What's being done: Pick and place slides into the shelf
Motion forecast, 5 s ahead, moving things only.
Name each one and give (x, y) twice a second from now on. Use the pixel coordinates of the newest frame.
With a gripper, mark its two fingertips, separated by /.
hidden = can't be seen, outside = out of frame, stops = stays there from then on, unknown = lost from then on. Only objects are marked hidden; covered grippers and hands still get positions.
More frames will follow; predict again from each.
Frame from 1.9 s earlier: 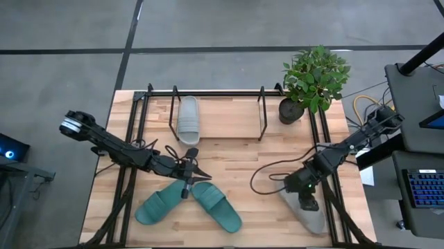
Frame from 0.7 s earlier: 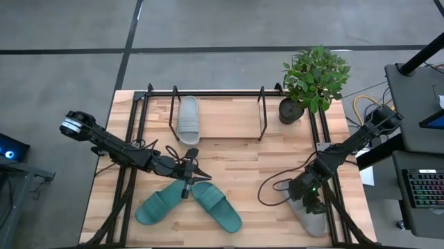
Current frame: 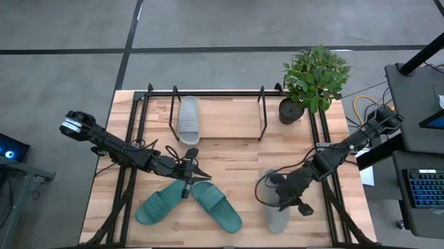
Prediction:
light grey slide sandal: (277, 201) (254, 163) (256, 148) (257, 130) (256, 121) (253, 118) (250, 121) (250, 121) (248, 119) (241, 107) (233, 93)
robot's left gripper: (212, 178)/(212, 179) (213, 177)/(213, 177) (215, 154)/(216, 160) (209, 136)/(210, 139) (217, 136)/(217, 136) (221, 134)/(221, 135) (222, 129)/(222, 129) (224, 130)/(224, 131) (224, 128)/(224, 128) (222, 126)/(222, 127) (214, 112)/(215, 113)
robot's right gripper: (278, 211)/(278, 211) (253, 177)/(252, 177) (251, 160)/(251, 160) (250, 138)/(250, 138) (246, 126)/(246, 126) (246, 123)/(246, 123) (242, 128)/(242, 128) (242, 126)/(242, 126) (242, 126)/(242, 126) (241, 124)/(243, 119) (250, 118)/(253, 110)

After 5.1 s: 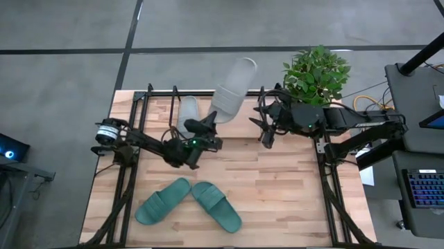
light grey slide sandal: (232, 91) (231, 94) (228, 95) (220, 94) (213, 94) (213, 98) (214, 106) (212, 112) (209, 115) (207, 117) (207, 119)
robot's left gripper: (215, 111)/(215, 112) (218, 113)/(219, 113) (226, 123)/(226, 124) (219, 117)/(219, 118) (202, 116)/(202, 117) (207, 118)/(207, 119) (210, 125)/(210, 125) (213, 129)/(214, 130) (206, 130)/(206, 131) (204, 133)/(205, 134) (203, 138)/(204, 142)
robot's right gripper: (250, 118)/(253, 110) (251, 118)/(254, 111) (254, 121)/(257, 113) (264, 117)/(266, 110) (275, 117)/(278, 110) (273, 121)/(275, 114) (272, 123)/(274, 117) stops

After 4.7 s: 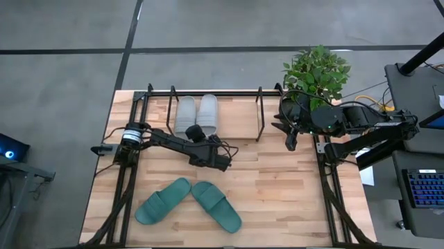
robot's left gripper: (203, 134)/(205, 137) (205, 139)/(207, 145) (204, 143)/(205, 149) (205, 144)/(206, 151) (215, 149)/(215, 156) (206, 146)/(206, 147) (185, 137)/(185, 138) (175, 133)/(175, 134) (170, 135)/(170, 135) stops
robot's right gripper: (271, 123)/(273, 117) (271, 124)/(273, 118) (271, 126)/(273, 120) (271, 126)/(273, 120) (270, 126)/(272, 121) (259, 138)/(260, 132) (237, 143)/(238, 138) (223, 120)/(223, 120) (220, 119)/(220, 119) (221, 123)/(221, 123) (217, 121)/(217, 121)

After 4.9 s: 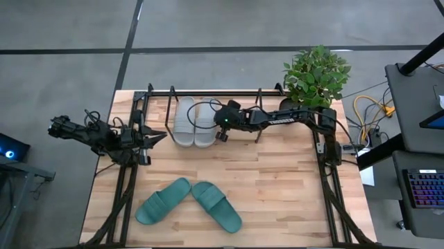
robot's left gripper: (170, 135)/(170, 135) (170, 135)/(170, 136) (172, 136)/(172, 137) (172, 136)/(172, 137) (174, 137)/(174, 137) (178, 140)/(178, 140) (187, 145)/(187, 145) (190, 146)/(190, 155) (192, 150)/(190, 162) (196, 159)/(195, 169) (194, 181)/(193, 188)
robot's right gripper: (217, 121)/(217, 121) (214, 120)/(214, 120) (220, 118)/(220, 118) (220, 128)/(220, 128) (239, 162)/(239, 162) (251, 155)/(251, 155) (251, 153)/(251, 151) stops

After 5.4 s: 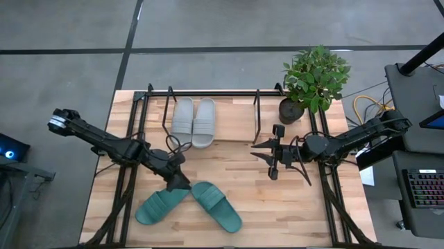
robot's left gripper: (191, 184)/(191, 189) (192, 186)/(195, 191) (189, 178)/(191, 184) (175, 148)/(178, 154) (174, 149)/(177, 154) (175, 152)/(178, 158) (175, 153)/(178, 159) (175, 155)/(177, 161) stops
robot's right gripper: (250, 152)/(251, 148) (250, 152)/(250, 148) (250, 155)/(250, 151) (237, 181)/(236, 176) (232, 193)/(230, 187) (227, 205)/(225, 201) (223, 198)/(221, 194) (223, 201)/(221, 198) (220, 196)/(218, 193) (216, 196)/(215, 193) (216, 188)/(216, 187)

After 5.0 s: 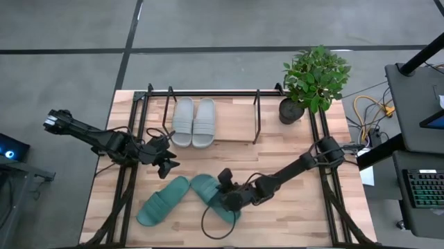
green slide sandal: (215, 198) (216, 181) (223, 146) (228, 137) (234, 128) (240, 119) (240, 120) (241, 120) (242, 121) stops
robot's right gripper: (216, 188)/(216, 187) (220, 170)/(220, 170) (230, 138)/(230, 138) (238, 115)/(238, 115) (243, 111)/(243, 110) (245, 110)/(245, 110) (245, 111)/(245, 111) (245, 114)/(246, 109) (243, 117)/(245, 111) (237, 137)/(237, 131) (241, 157)/(242, 150)

